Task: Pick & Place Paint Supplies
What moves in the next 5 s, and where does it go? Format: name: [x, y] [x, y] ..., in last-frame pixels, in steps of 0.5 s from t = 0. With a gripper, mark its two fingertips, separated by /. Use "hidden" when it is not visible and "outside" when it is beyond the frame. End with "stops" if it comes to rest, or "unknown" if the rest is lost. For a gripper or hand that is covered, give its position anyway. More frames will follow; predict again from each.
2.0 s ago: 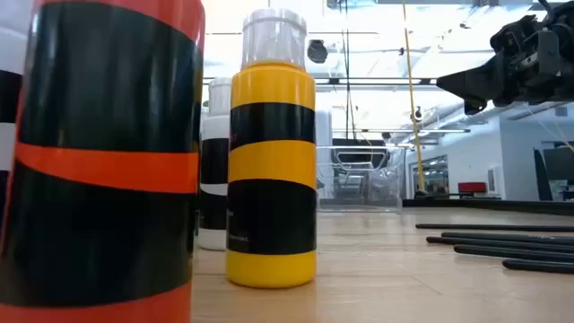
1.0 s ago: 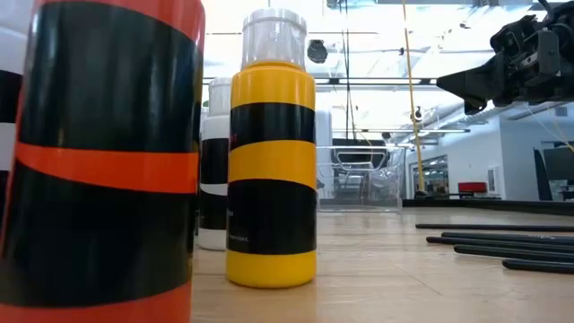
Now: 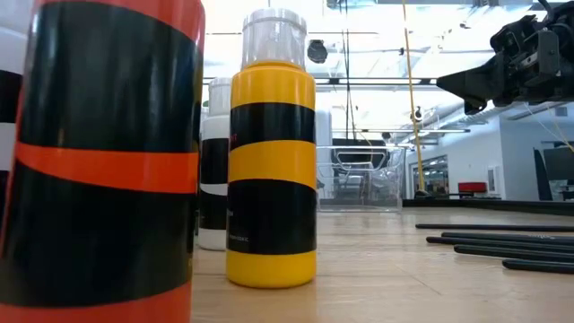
right gripper: [437, 82]/[439, 83] [437, 82]/[439, 83] [437, 82]/[439, 83] [435, 88]/[437, 90] [433, 95]/[435, 97] [430, 101]/[433, 103] [429, 77]/[432, 79] [429, 70]/[431, 72] [427, 71]/[430, 73] [425, 72]/[427, 75] [460, 83]/[460, 83]

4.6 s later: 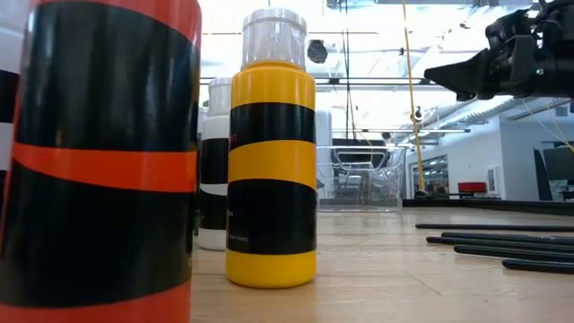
black paintbrush with gold ferrule: [525, 228] [525, 228] [525, 228] [525, 228] [525, 228] [525, 228] [524, 227] [499, 193] [397, 59] [362, 28] [352, 45]
right gripper: [424, 73]/[427, 75] [468, 85]/[469, 85] [512, 97]/[511, 95] [549, 145]/[547, 142] [572, 205]/[572, 203] [572, 217]/[572, 216] [572, 225]/[572, 226] [547, 196]/[547, 197] [424, 91]/[426, 93] [370, 70]/[372, 72] [362, 91]/[365, 92]

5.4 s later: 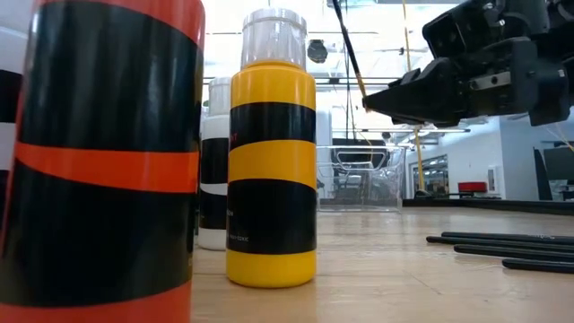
black paintbrush with gold ferrule: [350, 52] [346, 49] [346, 47] [347, 45] [345, 45] [345, 47] [319, 23] hidden hidden hidden hidden
right gripper: [363, 101]/[366, 103] [360, 98]/[363, 99] [359, 95]/[362, 97] [360, 93]/[362, 95] [359, 94]/[362, 96] [359, 97]/[362, 99] [359, 99]/[367, 101] [359, 109]/[373, 109] stops
left gripper: outside outside [325, 0]/[314, 0] [330, 0]/[320, 0] [329, 0]/[324, 0] [328, 0]/[325, 0] [304, 0]/[301, 0] outside [274, 53]/[271, 55] [268, 70]/[266, 71] [260, 97]/[257, 99]

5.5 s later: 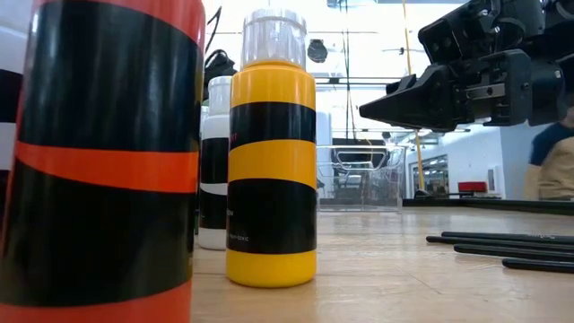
left gripper: [251, 125]/[248, 127] [251, 126]/[244, 127] [265, 51]/[256, 59] outside outside outside outside outside outside outside outside

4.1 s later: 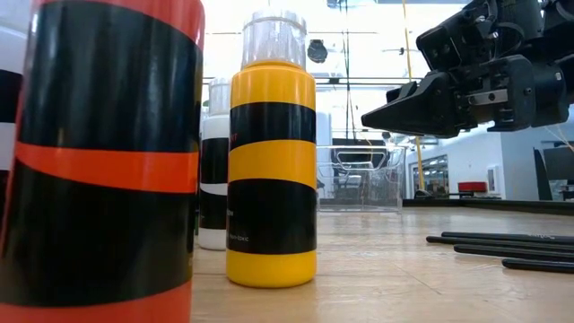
black paintbrush with silver ferrule: [547, 239] [547, 239] [547, 239] [547, 239] [547, 239] [547, 239] [547, 239] [541, 237] [519, 231] [490, 223] [473, 218]
right gripper: [361, 120]/[375, 120] outside outside outside outside outside outside outside outside [527, 187]/[541, 186] [511, 189]/[517, 186]

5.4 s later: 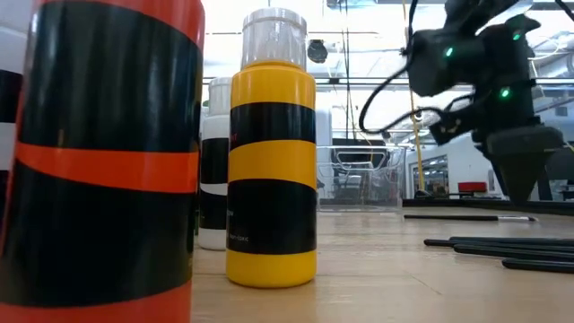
black paintbrush with silver ferrule: [471, 218] [486, 219] [485, 219] [479, 219] [455, 212] [424, 173] [384, 106] [344, 39] [311, 19] [312, 15] [313, 14]
right gripper: [519, 203]/[508, 195] [529, 221]/[515, 214] [525, 221]/[502, 215] [519, 220]/[495, 216] [504, 215]/[498, 214] [472, 188]/[468, 187] [415, 133]/[414, 134] [358, 78]/[360, 81] [323, 67]/[326, 69] [322, 60]/[325, 63] [323, 58]/[326, 61]

